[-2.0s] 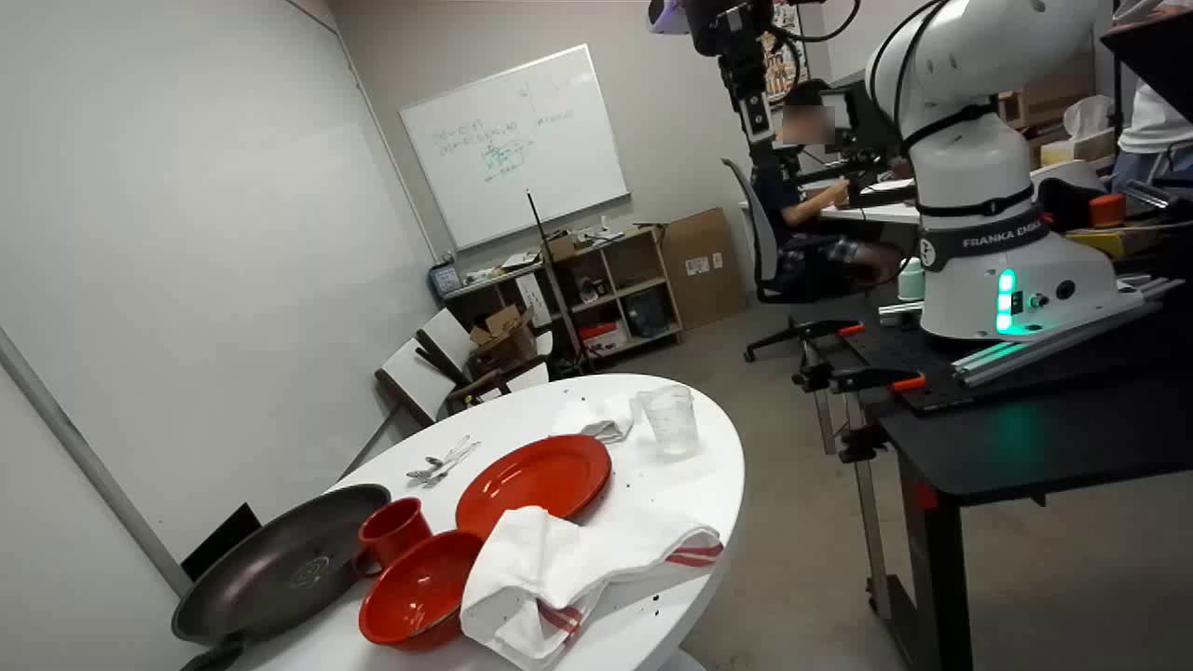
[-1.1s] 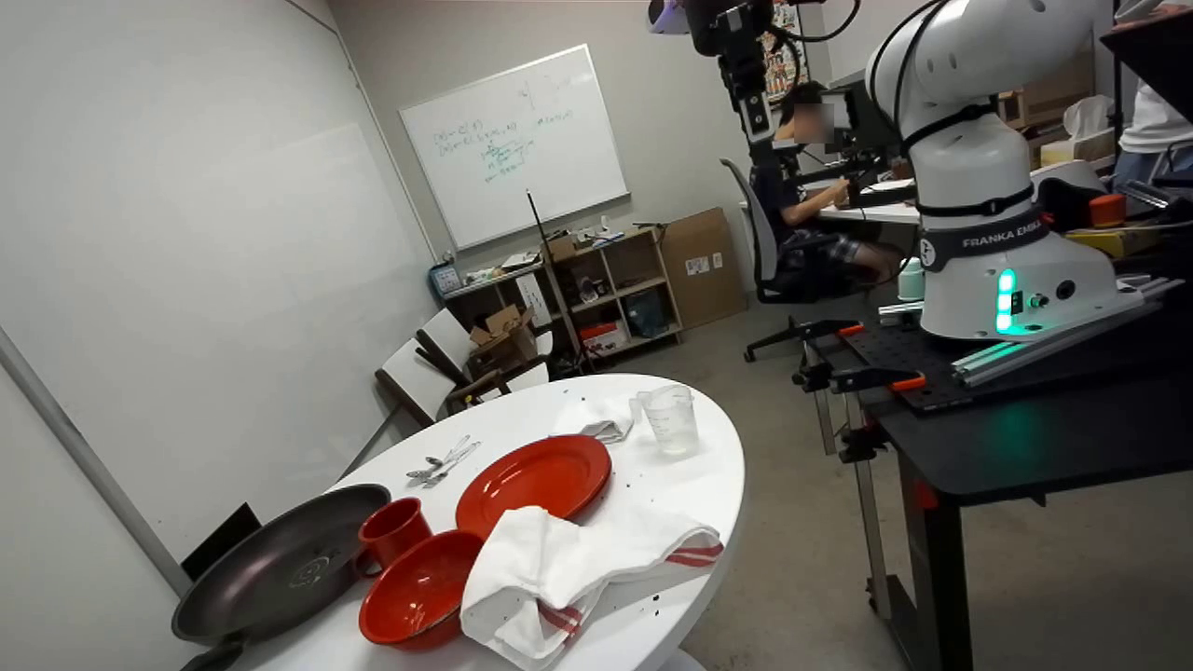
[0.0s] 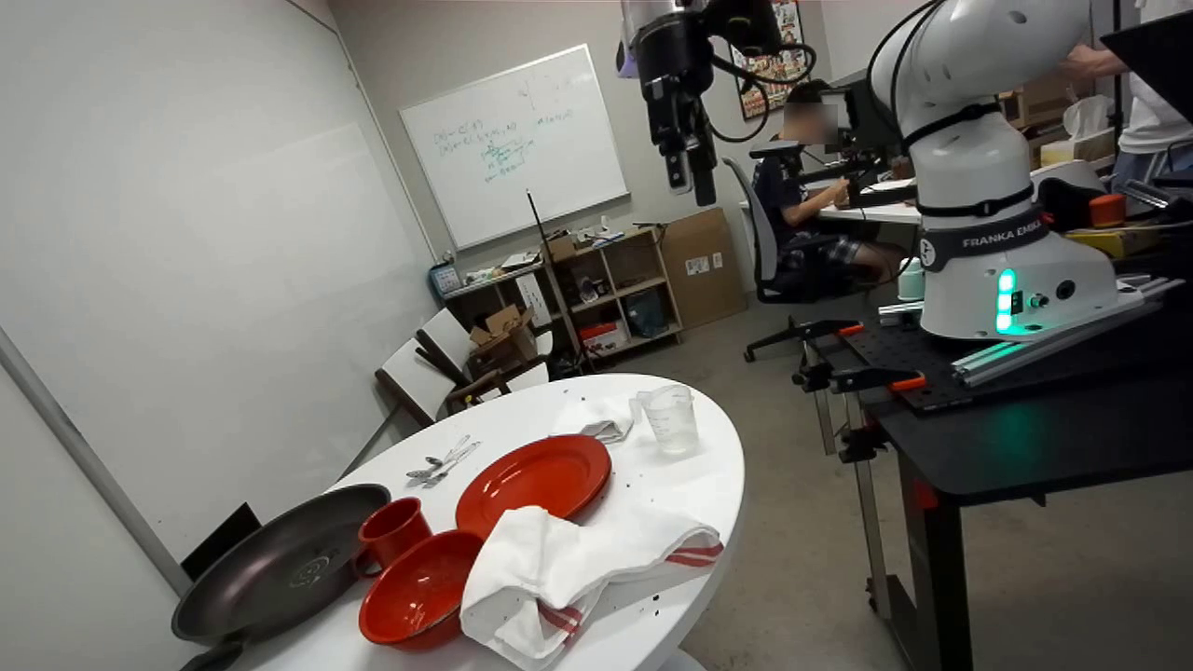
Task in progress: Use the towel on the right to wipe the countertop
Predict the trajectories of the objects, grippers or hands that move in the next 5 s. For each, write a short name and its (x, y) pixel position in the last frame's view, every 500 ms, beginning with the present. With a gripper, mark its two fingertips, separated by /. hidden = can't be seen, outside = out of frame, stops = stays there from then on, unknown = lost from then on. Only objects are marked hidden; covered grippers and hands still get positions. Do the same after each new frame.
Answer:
gripper: (705, 206)/(681, 196) (650, 217)/(615, 209) (624, 248)/(586, 247) (624, 258)/(590, 267) (613, 252)/(577, 260) (612, 252)/(577, 260) (633, 275)/(607, 287) (642, 305)/(623, 326) (634, 328)/(615, 352) (624, 330)/(600, 354) (614, 353)/(586, 378)

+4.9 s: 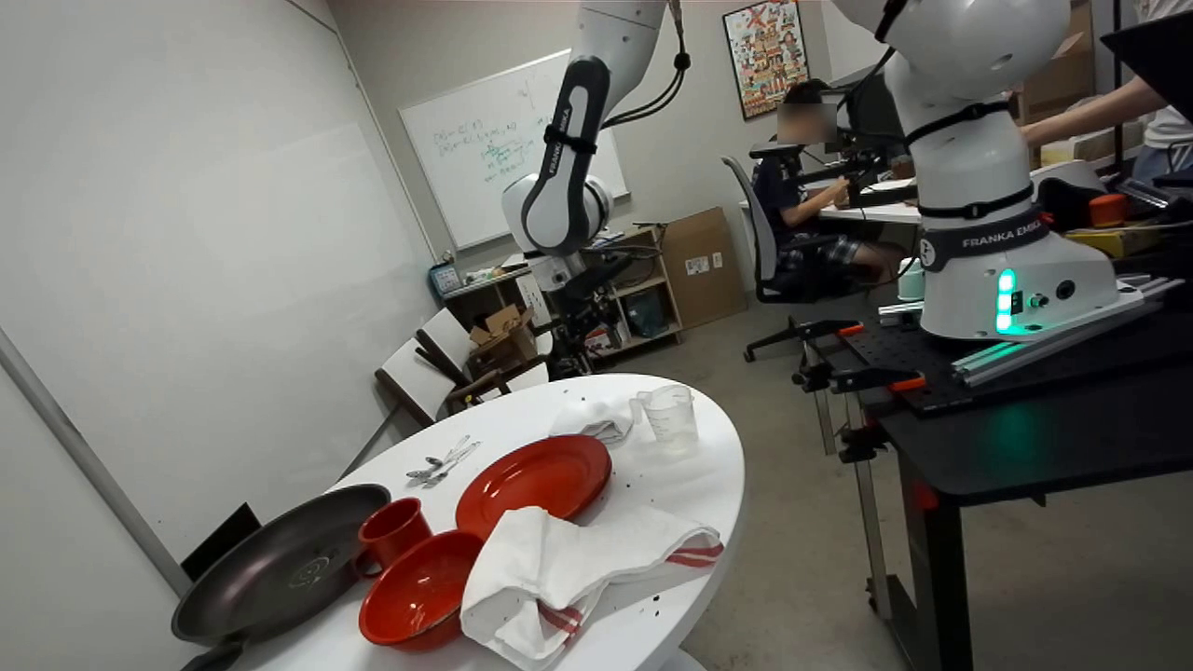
gripper: (616, 350)/(588, 374) (605, 370)/(577, 396) (612, 387)/(584, 414) (624, 396)/(597, 424) (622, 398)/(594, 426) (610, 395)/(581, 422) (610, 394)/(580, 421) (621, 399)/(592, 426) (623, 403)/(598, 427) (619, 411)/(610, 420) (622, 413)/(620, 414)

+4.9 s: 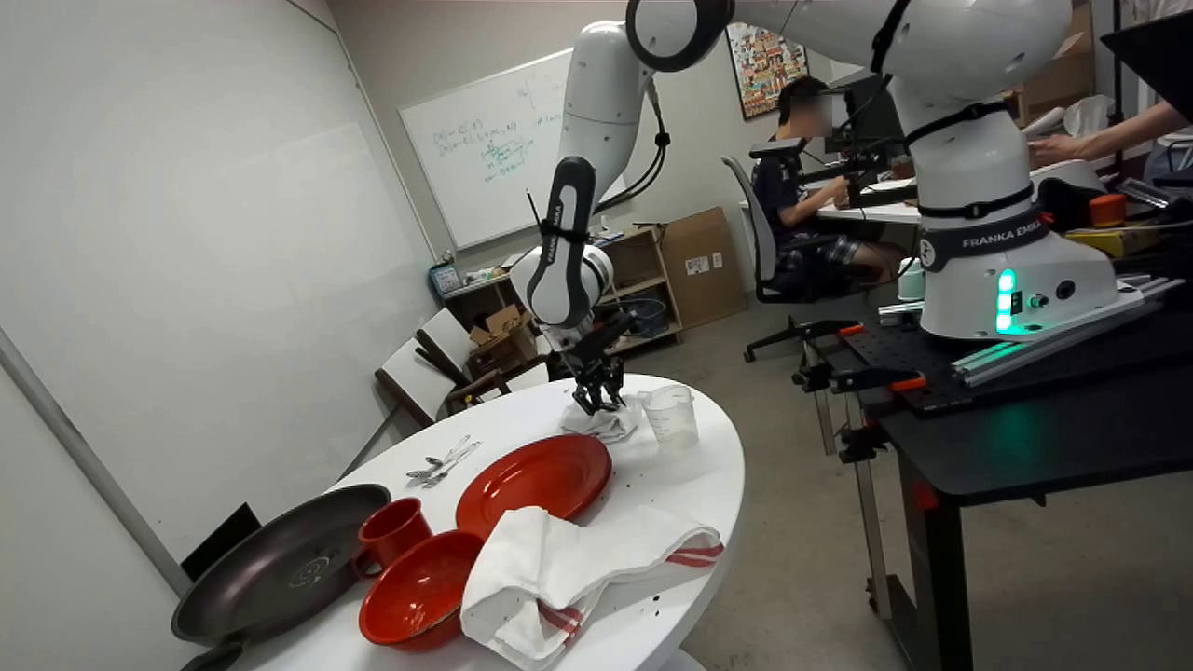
small white towel with red stripes: (600, 419) (616, 414) (625, 407) (633, 400) (641, 393) (637, 395) (618, 404) (599, 412) (584, 412) stops
gripper: (620, 413)/(619, 415) (640, 405)/(638, 407) (664, 395)/(662, 397) (669, 391)/(667, 392) (662, 381)/(660, 383) (662, 380)/(660, 382) (640, 389)/(639, 391) (619, 396)/(617, 397) (596, 401)/(594, 402) (590, 402)/(587, 403) (586, 396)/(584, 397)

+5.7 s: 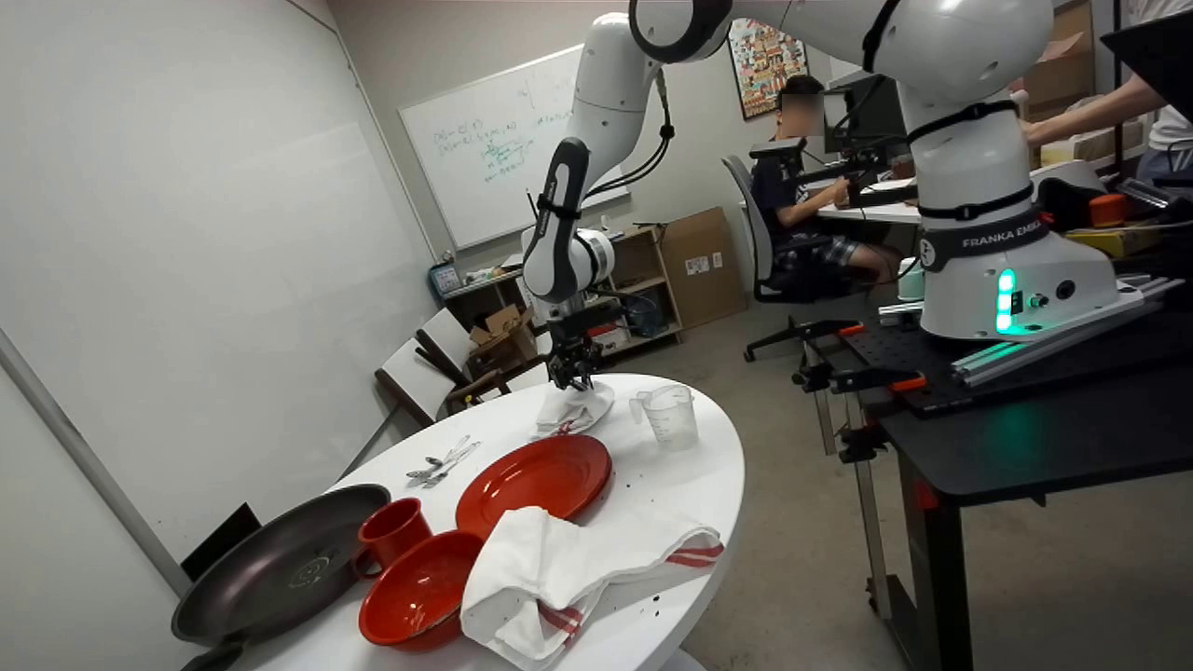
small white towel with red stripes: (574, 410) (583, 410) (590, 412) (598, 414) (624, 417) (642, 419) (645, 417) (647, 416) (643, 416) (627, 415) (610, 414)
gripper: (587, 395)/(585, 396) (599, 396)/(597, 398) (613, 402)/(611, 404) (619, 406)/(617, 407) (655, 406)/(653, 408) (671, 407)/(670, 409) (674, 405)/(672, 407) (676, 403)/(674, 404) (673, 402)/(671, 404) (646, 398)/(644, 399) (625, 397)/(623, 399)

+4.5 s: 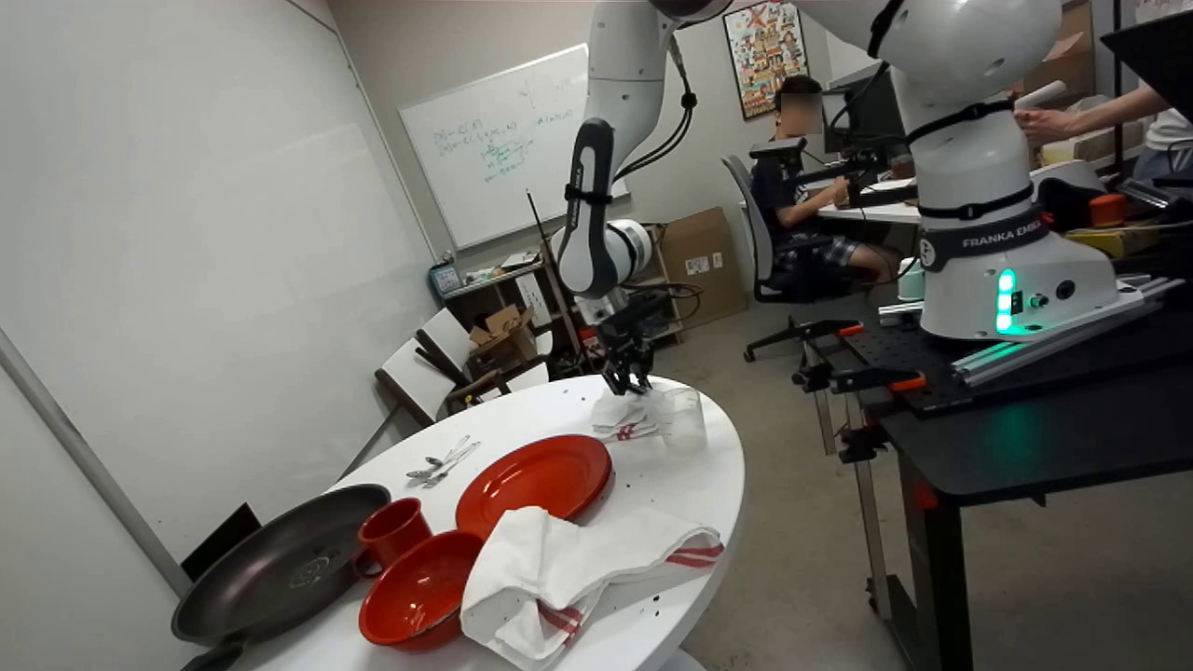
small white towel with red stripes: (628, 416) (611, 414) (592, 414) (566, 421) (552, 424) (554, 426) (565, 423) (583, 417) (601, 409) (612, 400) (618, 395)
gripper: (648, 398)/(646, 400) (626, 397)/(624, 399) (603, 401)/(601, 403) (581, 413)/(579, 414) (566, 414)/(564, 415) (566, 415)/(564, 416) (582, 414)/(580, 415) (604, 411)/(602, 412) (620, 399)/(618, 400) (631, 380)/(630, 381) (636, 380)/(634, 381)

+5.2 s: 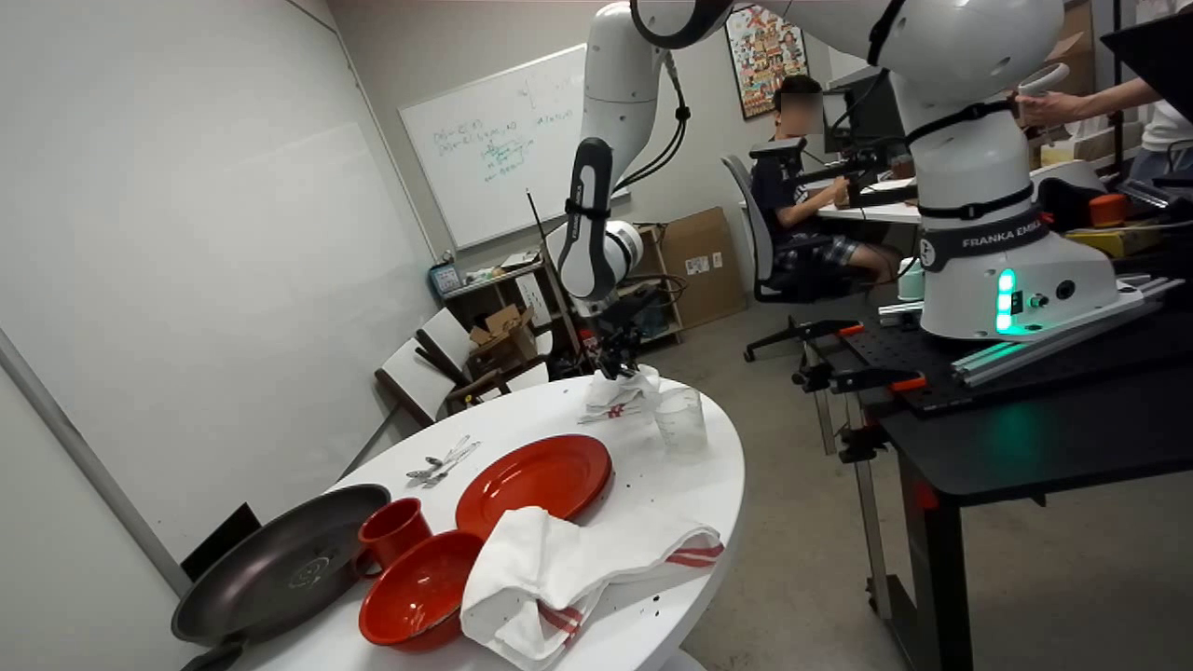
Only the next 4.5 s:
small white towel with red stripes: (621, 393) (621, 392) (621, 391) (616, 395) (602, 405) (600, 413) (609, 414) (620, 411) (615, 399) (611, 393)
gripper: (635, 379)/(633, 381) (633, 377)/(631, 378) (633, 375)/(632, 376) (630, 376)/(629, 378) (614, 390)/(612, 391) (611, 400)/(609, 402) (627, 408)/(625, 410) (637, 400)/(635, 401) (630, 378)/(628, 380) (618, 387)/(616, 388)

